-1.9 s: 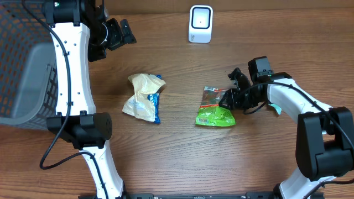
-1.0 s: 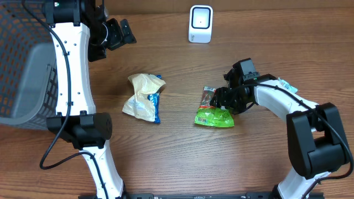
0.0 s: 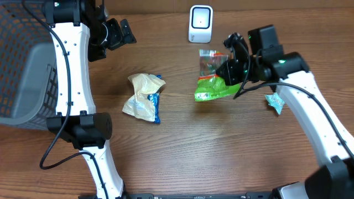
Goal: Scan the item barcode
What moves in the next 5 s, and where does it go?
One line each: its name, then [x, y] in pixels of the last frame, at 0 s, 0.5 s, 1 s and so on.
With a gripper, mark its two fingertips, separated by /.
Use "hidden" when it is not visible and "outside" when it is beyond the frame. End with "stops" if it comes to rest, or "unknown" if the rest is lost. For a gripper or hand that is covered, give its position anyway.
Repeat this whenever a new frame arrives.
green snack bag: [216, 76] [208, 72] [208, 65] [216, 44] [213, 22] [217, 29] [217, 26] [220, 20] [221, 17] [212, 25] [209, 38]
robot's right gripper: [218, 71]/[218, 71] [209, 71]/[209, 71] [213, 58]/[213, 58] [223, 39]/[223, 39] [218, 28]/[218, 28] [220, 32]/[220, 32] [216, 22]/[216, 22] [222, 16]/[222, 16] [222, 16]/[222, 16] [216, 22]/[216, 22] [205, 31]/[206, 31]

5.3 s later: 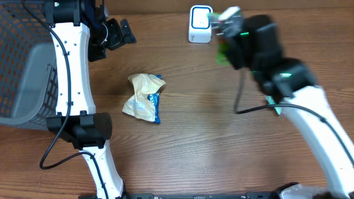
green snack bag: [224, 40] [251, 64] [273, 84] [271, 86] stops
beige paper snack bag: [143, 97] [143, 97] [143, 97] [143, 97] [143, 97] [143, 97] [143, 97] [143, 97] [145, 98] [155, 98] [169, 88]
blue Oreo pack: [155, 99] [155, 99] [155, 99] [155, 99] [155, 99] [155, 99] [155, 99] [155, 99] [156, 99] [162, 103] [168, 109]
robot's left gripper: [107, 56]/[133, 42] [107, 56]/[133, 42] [107, 56]/[133, 42] [107, 56]/[133, 42] [107, 56]/[133, 42] [107, 56]/[133, 42] [107, 55]/[133, 41] [131, 80]/[143, 78] [132, 94]/[144, 92] [147, 99]/[148, 99] [170, 80]/[170, 79]
robot's right gripper: [238, 37]/[238, 37] [292, 62]/[292, 62] [279, 82]/[280, 82] [272, 79]/[283, 84] [230, 54]/[239, 58] [172, 73]/[186, 73] [150, 91]/[164, 90] [199, 69]/[213, 74] [204, 69]/[217, 73] [205, 71]/[219, 75] [226, 67]/[237, 73]

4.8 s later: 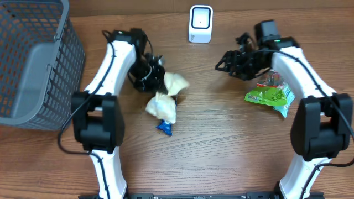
beige paper snack bag: [166, 96] [173, 75] [178, 67] [182, 72] [190, 79] [203, 91] [201, 108] [202, 107] [203, 107] [203, 109] [195, 109]
robot's left gripper: [165, 93]/[165, 93] [173, 72]/[173, 72] [180, 64]/[180, 64] [188, 70]/[188, 70] [185, 73]/[185, 73] [200, 88]/[200, 88] [192, 100]/[199, 96] [178, 90]/[187, 87] [184, 89]/[196, 85] [198, 91]/[203, 89] [202, 92]/[202, 92]
robot's right gripper: [217, 68]/[229, 73] [226, 68]/[237, 74] [226, 69]/[237, 75] [220, 70]/[230, 74] [217, 70]/[226, 74] [238, 69]/[246, 75] [237, 71]/[245, 78] [227, 77]/[238, 82] [231, 77]/[242, 82] stops

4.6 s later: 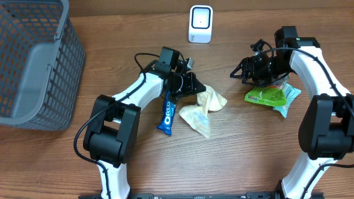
beige paper snack bag: [203, 109] [193, 109] [187, 109] [196, 109] [205, 109] [204, 107] [203, 105] [202, 103] [202, 65] [204, 31] [204, 25]
robot's left gripper: [200, 90]/[201, 90] [199, 94]/[199, 94] [179, 86]/[179, 86] [193, 92]/[193, 92] [211, 91]/[212, 91] [182, 87]/[194, 85] [194, 105]/[205, 104] [201, 103]/[202, 103] [193, 52]/[194, 51] [199, 19]/[200, 19] [200, 14]/[200, 13]
robot's right gripper: [231, 77]/[242, 82] [231, 77]/[243, 82] [231, 77]/[243, 82] [237, 76]/[248, 82] [263, 60]/[274, 68] [262, 62]/[273, 71] [262, 63]/[274, 71] [262, 63]/[274, 71] [262, 63]/[274, 71] [256, 65]/[268, 72] [254, 65]/[267, 72]

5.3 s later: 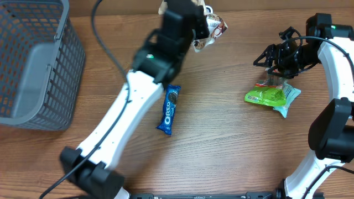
beige paper snack bag: [198, 23] [192, 12] [194, 8] [189, 8] [186, 9] [186, 9] [192, 12] [191, 21] [194, 30] [196, 39] [226, 67]
robot's left gripper: [194, 10]/[195, 9] [201, 3]/[202, 3] [198, 1]/[199, 1] [184, 5]/[185, 5] outside outside [195, 7]/[196, 7] [193, 21]/[194, 21] [199, 39]/[199, 40] [198, 50]/[199, 51] [219, 70]/[220, 70]
robot's right gripper: [254, 64]/[267, 72] [255, 64]/[268, 71] [255, 64]/[268, 72] [255, 63]/[269, 70] [255, 63]/[269, 70] [255, 62]/[269, 69] [255, 63]/[269, 70] [255, 63]/[269, 71] [255, 64]/[269, 71] [255, 65]/[269, 72] [276, 57]/[285, 66]

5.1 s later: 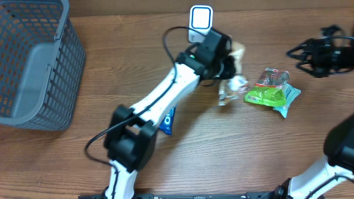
green snack bag: [269, 88] [270, 88] [270, 88] [270, 88] [271, 88] [274, 77] [277, 75] [280, 73] stops
beige paper snack bag: [233, 74] [258, 98] [241, 111] [241, 111] [266, 128] [287, 119] [293, 117] [300, 116] [307, 113] [310, 113] [310, 113]
small teal packet: [285, 99] [288, 99] [288, 99] [288, 99] [288, 99] hidden hidden [310, 78] stops
robot's left gripper: [232, 70]/[233, 70] [252, 82]/[275, 86] [178, 47]/[204, 42] [150, 51]/[177, 44] [147, 51]/[175, 43] [147, 51]/[175, 43] [145, 50]/[173, 43] [134, 52]/[163, 45] [106, 53]/[134, 42] [105, 57]/[133, 46] [105, 58]/[133, 48]
robot's right gripper: [287, 55]/[296, 65] [303, 48]/[312, 59] [280, 51]/[291, 60] [224, 96]/[235, 97] [237, 115]/[251, 117] [269, 97]/[283, 104] [279, 91]/[292, 99] [224, 78]/[237, 82] [184, 90]/[198, 92] [170, 104]/[181, 105] [167, 102]/[175, 104]

